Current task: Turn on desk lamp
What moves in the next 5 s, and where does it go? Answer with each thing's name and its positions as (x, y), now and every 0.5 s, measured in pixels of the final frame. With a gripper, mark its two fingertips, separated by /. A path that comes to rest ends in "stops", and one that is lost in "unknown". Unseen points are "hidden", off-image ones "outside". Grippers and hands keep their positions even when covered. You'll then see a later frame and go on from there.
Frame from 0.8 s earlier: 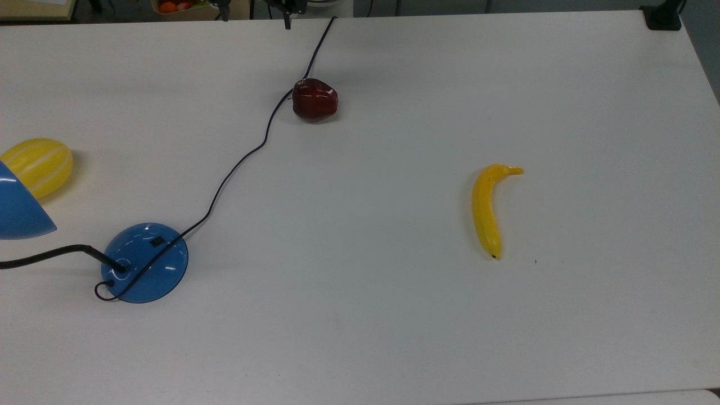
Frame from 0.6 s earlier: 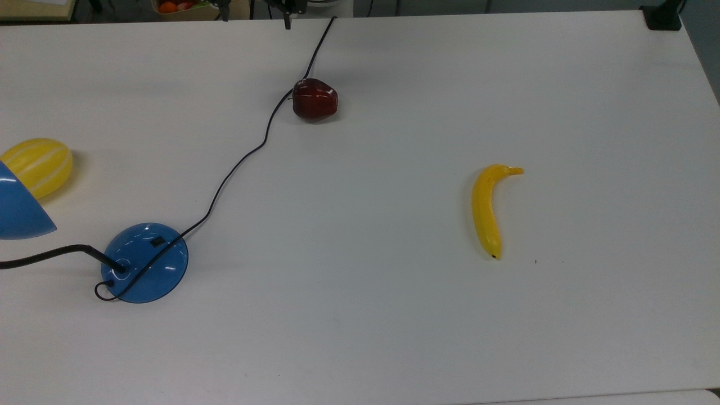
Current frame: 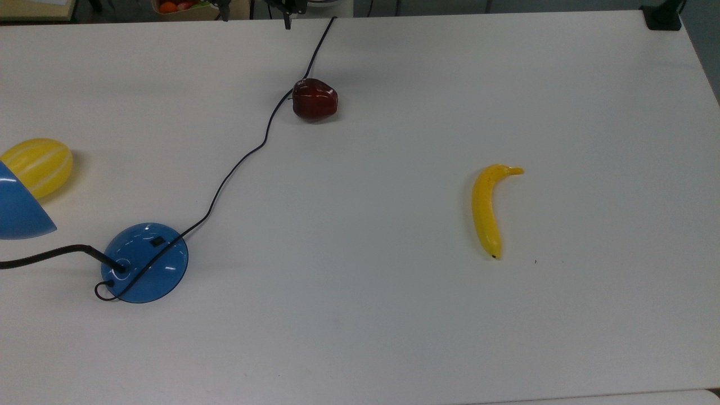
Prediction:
gripper: (229, 17)/(286, 24) (235, 24)/(284, 30) (260, 37)/(262, 37) (241, 109)/(242, 109) (198, 171)/(199, 171) (142, 195)/(142, 195) (136, 221)/(136, 221) (148, 228)/(148, 228) (153, 241)/(154, 241) (153, 242)/(154, 242) (145, 246)/(145, 247)

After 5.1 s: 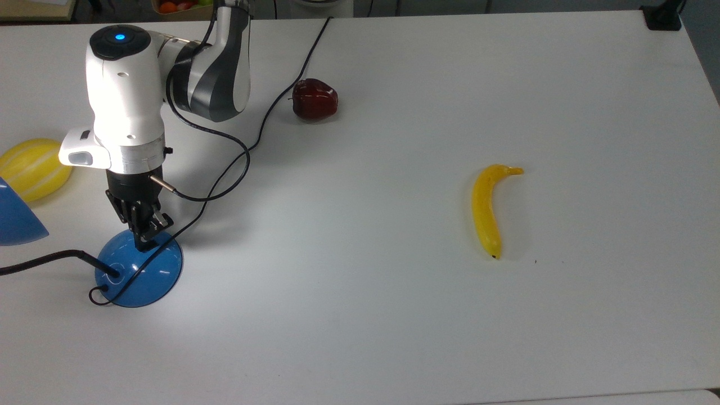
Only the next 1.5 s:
gripper: (144, 247)/(145, 247) (151, 227)/(151, 227) (222, 125)/(225, 126) (227, 53)/(267, 62)

